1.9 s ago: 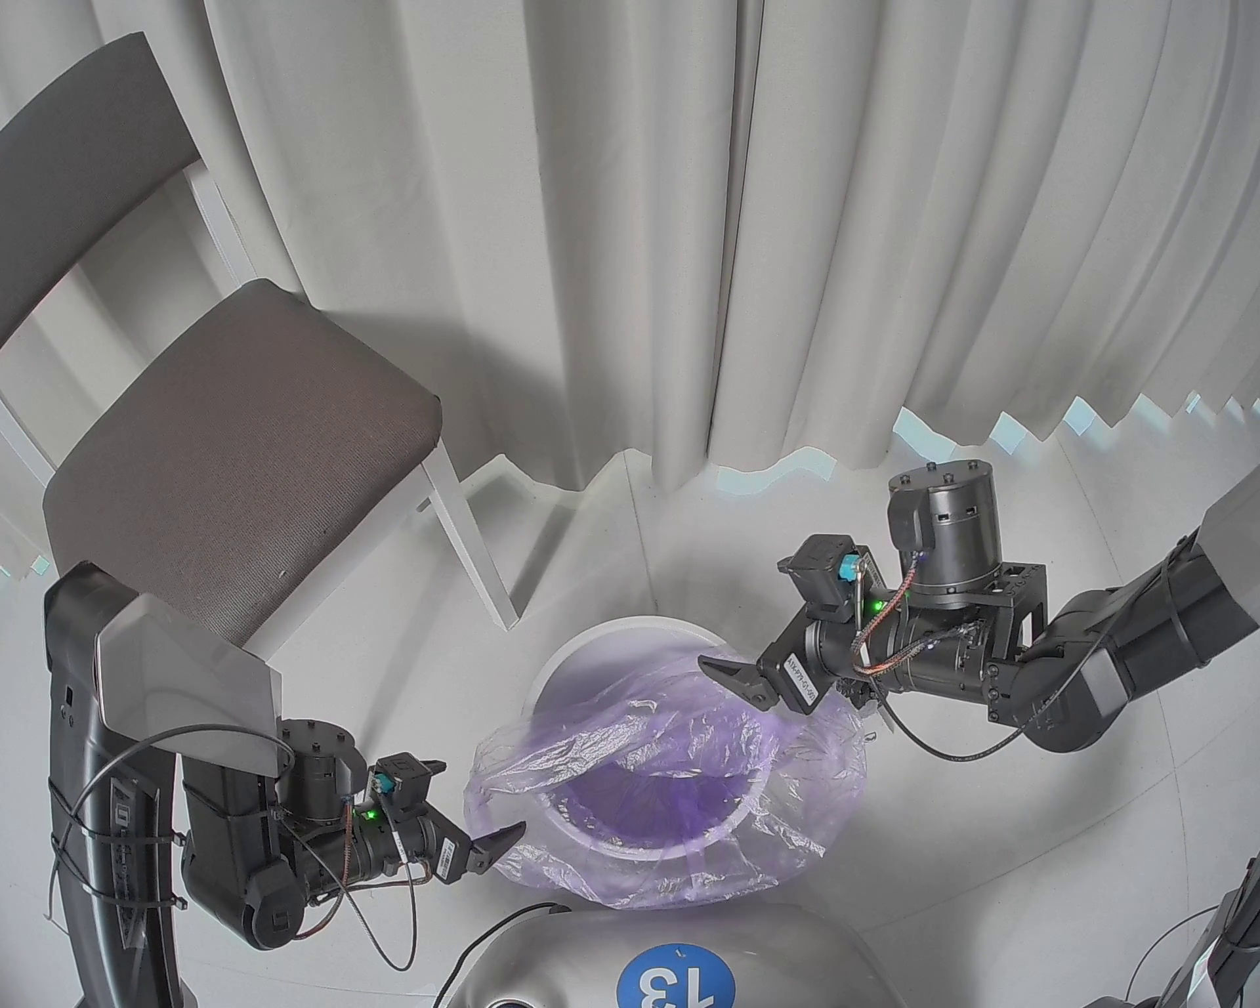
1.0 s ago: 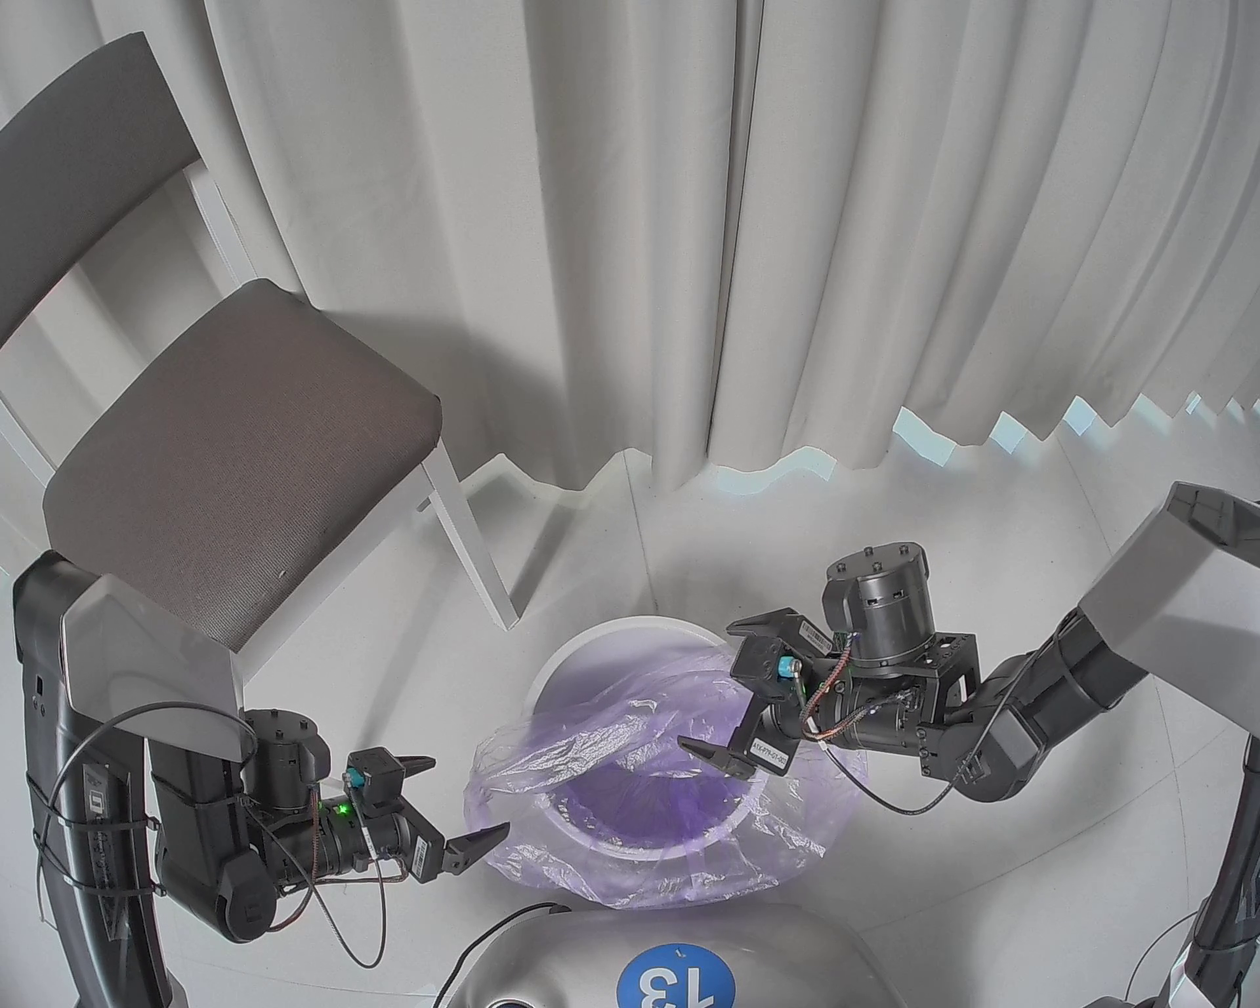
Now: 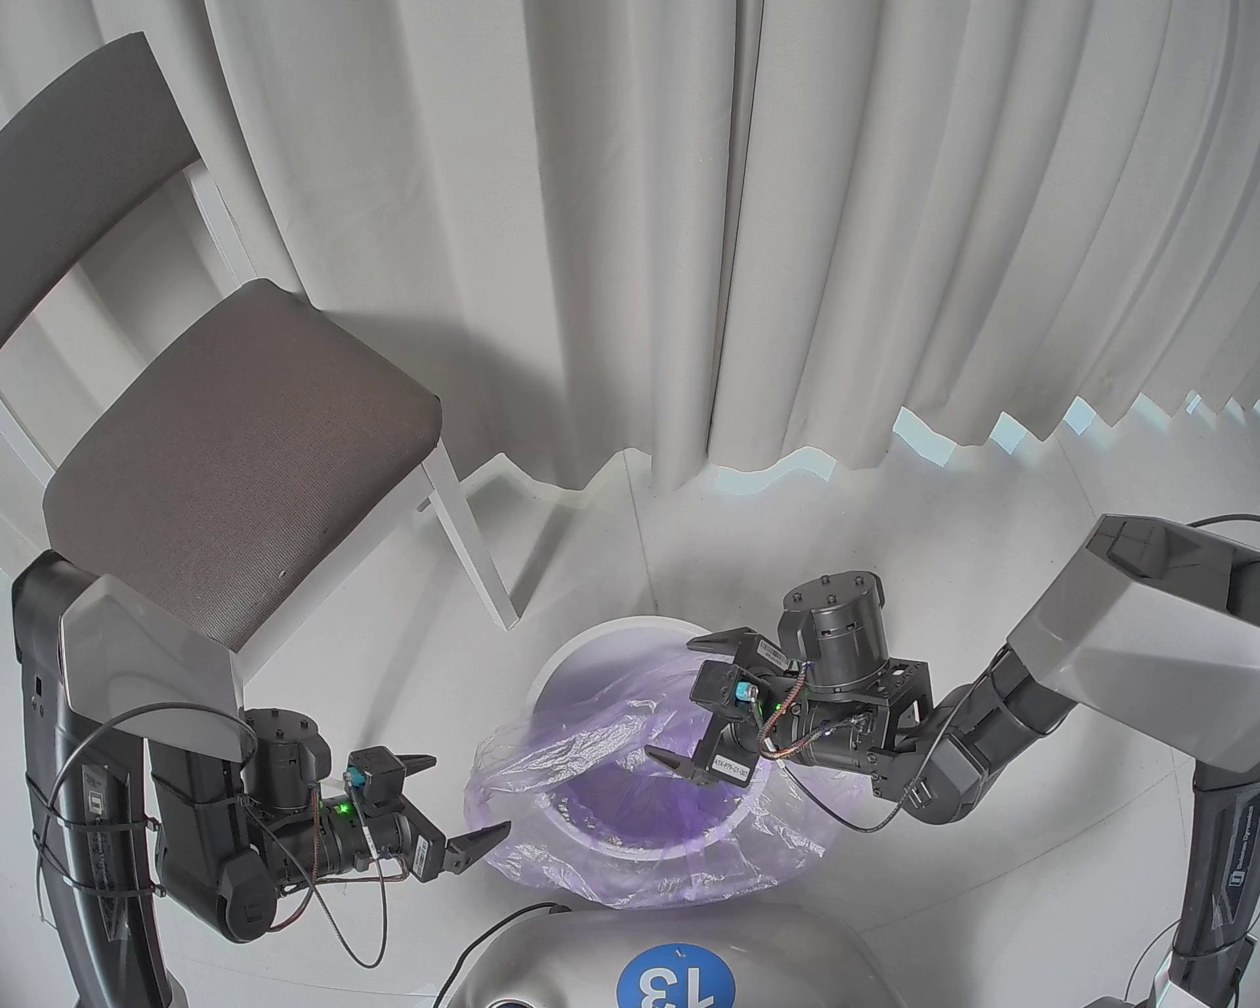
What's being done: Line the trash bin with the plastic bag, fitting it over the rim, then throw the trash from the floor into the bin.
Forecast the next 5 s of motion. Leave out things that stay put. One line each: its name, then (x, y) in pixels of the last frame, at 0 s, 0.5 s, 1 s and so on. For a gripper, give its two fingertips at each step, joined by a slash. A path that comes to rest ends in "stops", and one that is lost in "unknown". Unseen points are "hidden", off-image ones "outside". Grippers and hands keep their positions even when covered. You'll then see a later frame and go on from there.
purple plastic bag: (665, 780) (669, 766) (667, 744) (662, 732) (658, 722) (654, 737) stops
robot's left gripper: (436, 768)/(506, 833) (429, 761)/(500, 824) (423, 743)/(494, 803) (418, 737)/(490, 797) (415, 733)/(487, 792) (416, 732)/(488, 791) (431, 723)/(509, 782) (451, 724)/(539, 781) (457, 720)/(552, 773) (417, 688)/(511, 732) (407, 681)/(501, 722)
robot's right gripper: (650, 742)/(688, 655) (673, 662)/(675, 657) (668, 606)/(672, 602) (653, 582)/(657, 579) (633, 562)/(636, 559) (586, 599)/(655, 543) (622, 648)/(700, 574) (654, 671)/(730, 596) (671, 646)/(745, 580) (675, 628)/(747, 567) (666, 603)/(739, 544)

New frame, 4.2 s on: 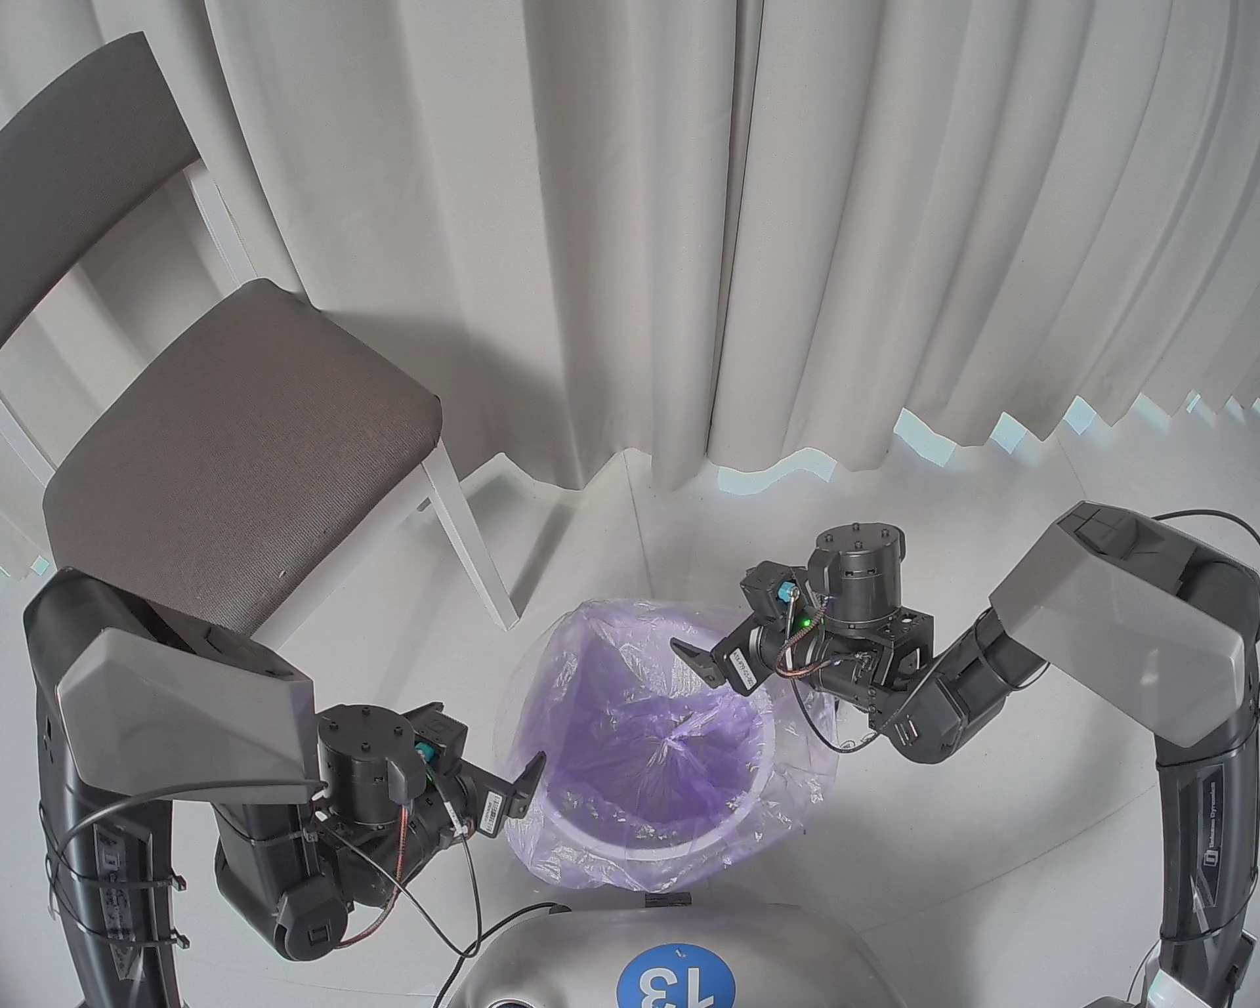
robot's left gripper: (439, 710)/(535, 759) (412, 683)/(507, 726) (408, 683)/(500, 724) (429, 695)/(523, 747) (454, 733)/(544, 788) (457, 747)/(547, 805) (457, 750)/(547, 809) (469, 762)/(558, 825) stops
robot's right gripper: (676, 638)/(749, 575) (671, 615)/(744, 555) (662, 597)/(735, 539) (667, 619)/(740, 559) (672, 621)/(746, 561) (708, 634)/(787, 573) (720, 603)/(803, 544) (768, 606)/(852, 551) (808, 604)/(892, 554) (822, 588)/(907, 538) (807, 564)/(894, 512)

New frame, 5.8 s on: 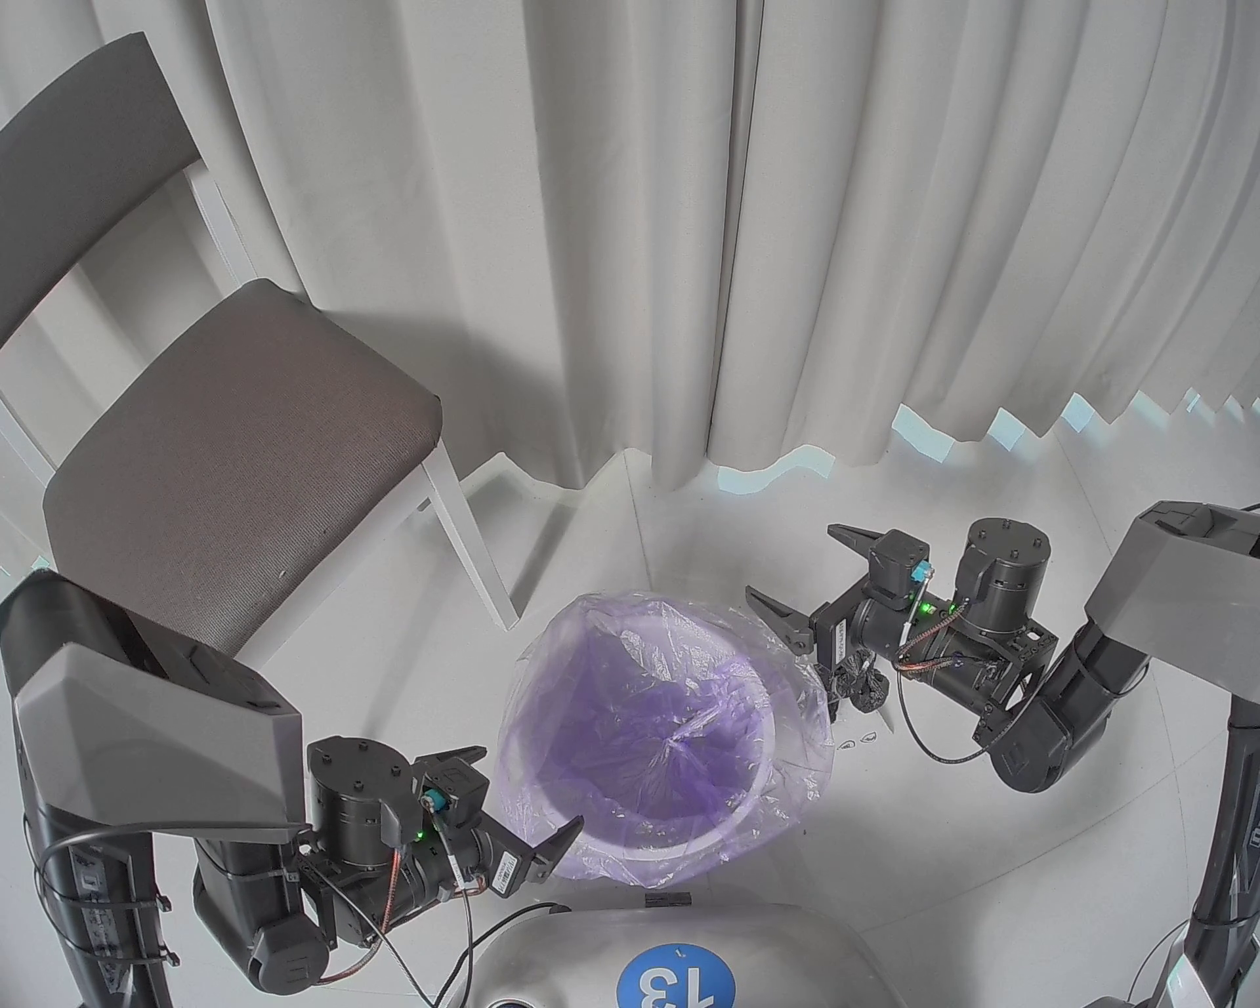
robot's left gripper: (488, 764)/(578, 832) (499, 761)/(590, 824) (468, 724)/(561, 776) (440, 710)/(531, 753) (415, 697)/(508, 735) (411, 688)/(505, 725) (417, 680)/(511, 716) (420, 691)/(512, 732) (424, 678)/(515, 715) (421, 668)/(511, 701) (428, 652)/(516, 682)
robot's right gripper: (748, 592)/(827, 535) (734, 623)/(810, 565) (702, 643)/(773, 579) (695, 642)/(764, 582) (710, 628)/(781, 577) (714, 596)/(785, 551) (727, 589)/(797, 548) (696, 615)/(769, 564) (667, 600)/(740, 552) (668, 598)/(738, 552) (685, 587)/(752, 546)

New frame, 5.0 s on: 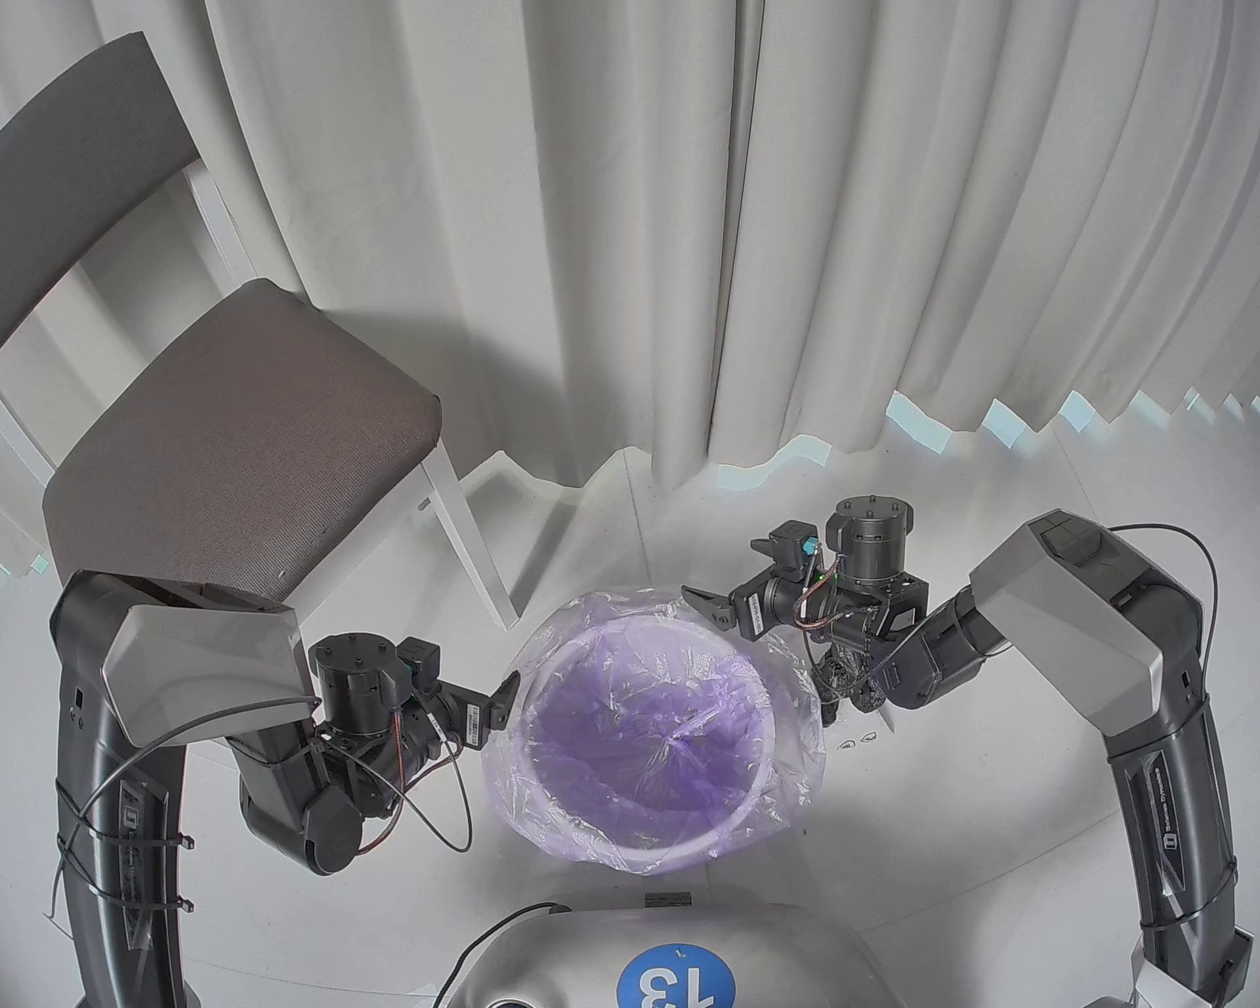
robot's left gripper: (428, 652)/(516, 682) (433, 667)/(517, 695) (438, 687)/(521, 709) (397, 723)/(482, 747) (409, 807)/(489, 848) (448, 788)/(528, 825) (470, 752)/(548, 785) (470, 730)/(544, 764) (472, 707)/(545, 742) (472, 703)/(544, 737) (469, 707)/(539, 747)
robot's right gripper: (685, 587)/(752, 546) (695, 582)/(759, 544) (712, 585)/(774, 549) (750, 605)/(814, 568) (779, 626)/(846, 584) (780, 633)/(846, 591) (777, 624)/(842, 586) (770, 627)/(834, 590) (765, 631)/(828, 594) (768, 628)/(831, 591) (781, 596)/(846, 562)

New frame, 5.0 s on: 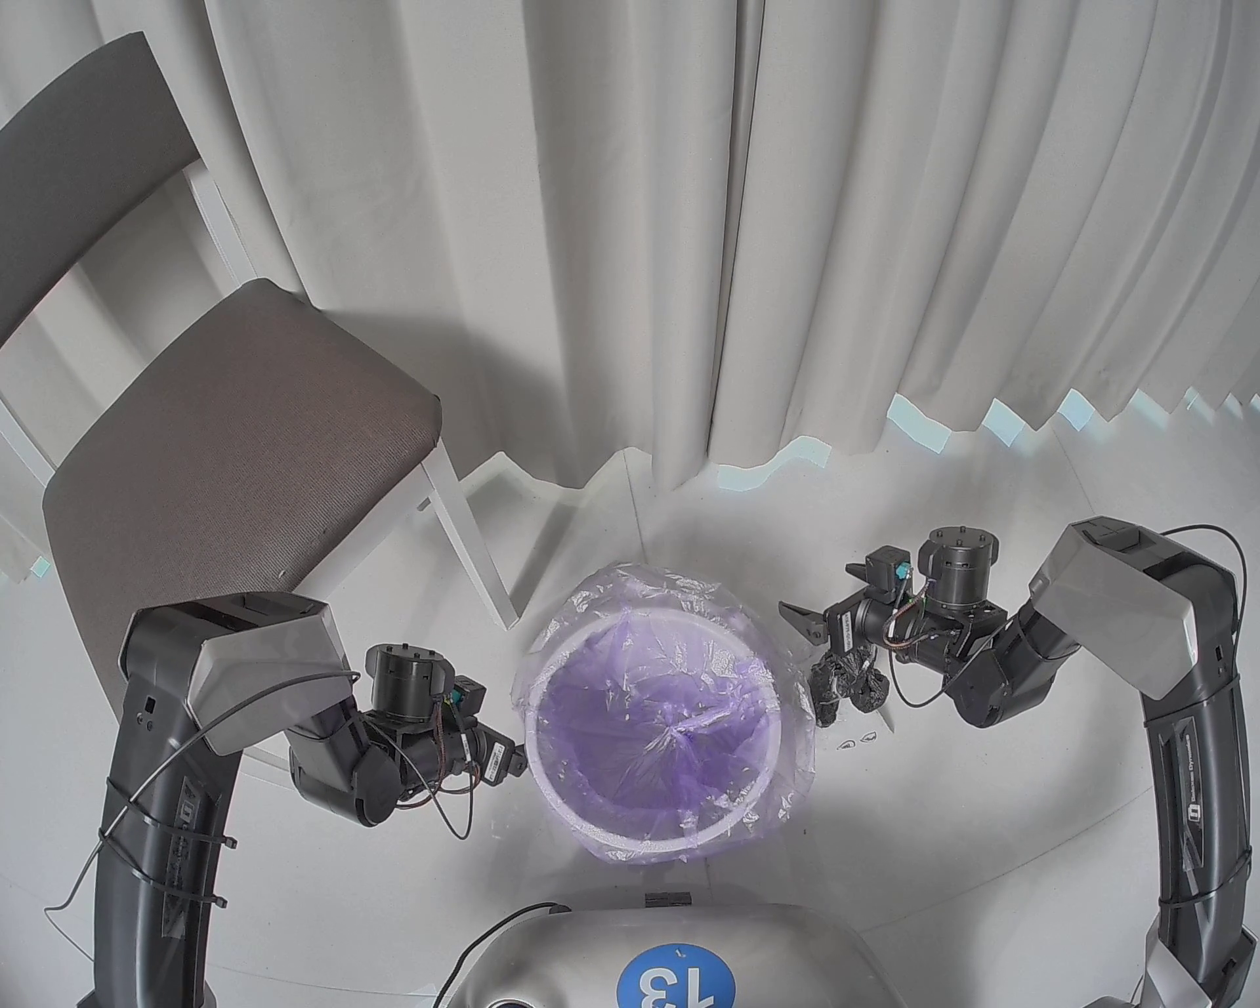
robot's left gripper: (469, 707)/(539, 747) (441, 707)/(516, 748) (421, 726)/(500, 766) (409, 740)/(488, 780) (414, 747)/(493, 788) (415, 746)/(494, 787) (417, 746)/(496, 787) (412, 746)/(492, 785) (402, 742)/(484, 781) (402, 735)/(485, 773) (403, 729)/(486, 767)
robot's right gripper: (781, 596)/(846, 562) (773, 543)/(847, 526) (706, 572)/(782, 553) (703, 582)/(776, 566) (715, 608)/(784, 593) (713, 632)/(779, 616) (707, 637)/(771, 623) (720, 605)/(789, 587) (775, 638)/(837, 577) (782, 736)/(823, 655) (763, 763)/(801, 685)

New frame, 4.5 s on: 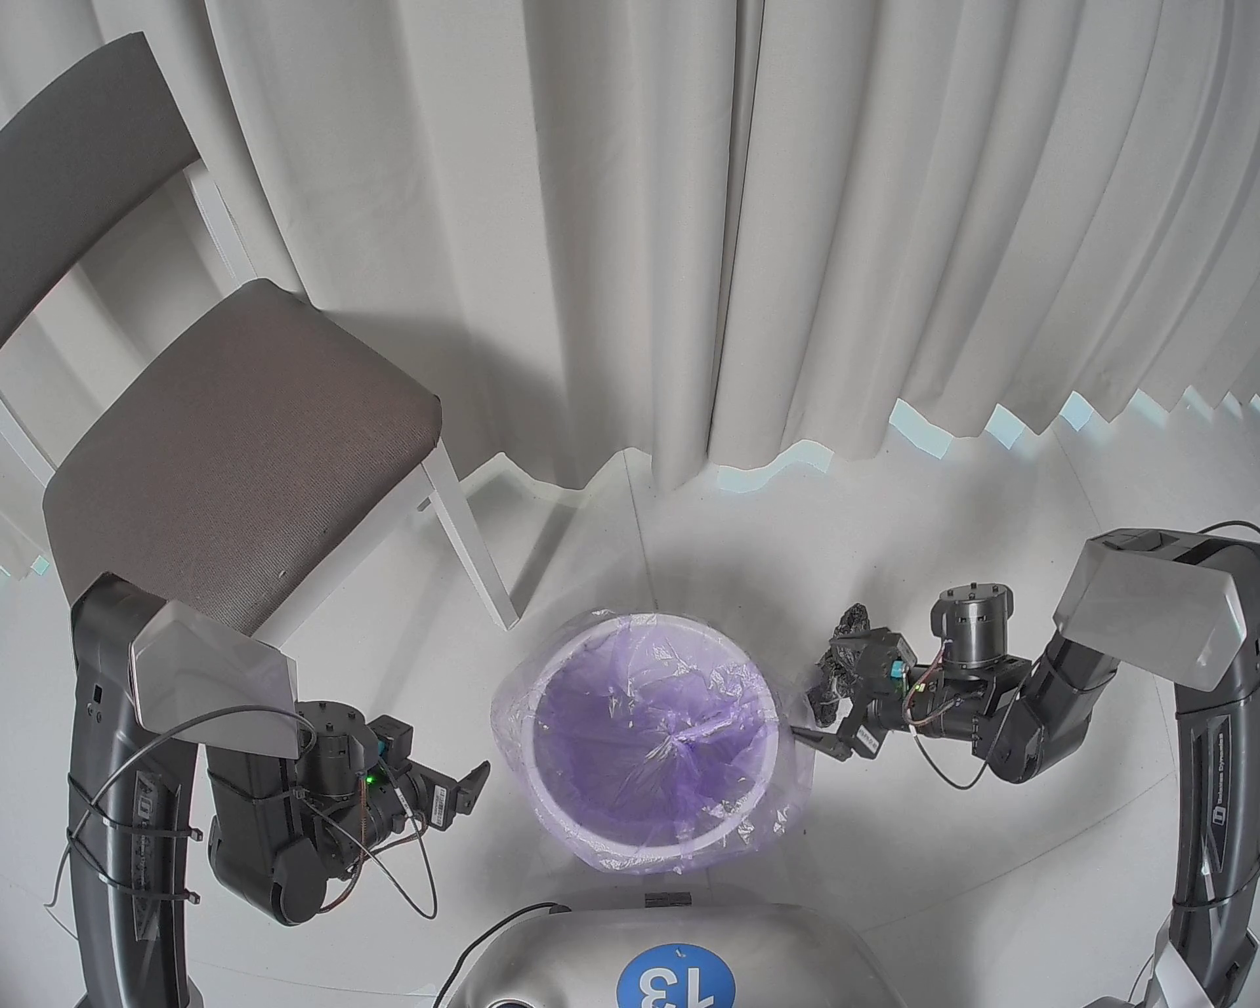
robot's left gripper: (402, 735)/(485, 773) (403, 729)/(486, 767) (402, 725)/(486, 764) (403, 726)/(488, 765) (415, 736)/(500, 776) (451, 707)/(531, 751) (472, 682)/(545, 725) (419, 670)/(496, 714) (456, 683)/(522, 744) (492, 687)/(529, 725) (515, 688)/(518, 690)
robot's right gripper: (782, 736)/(823, 655) (763, 763)/(801, 685) (755, 717)/(800, 650) (757, 705)/(804, 641) (768, 713)/(814, 642) (822, 641)/(875, 572) (931, 523)/(985, 477) (951, 501)/(1005, 458) (946, 507)/(1000, 463) (944, 511)/(998, 466) (941, 516)/(995, 472)

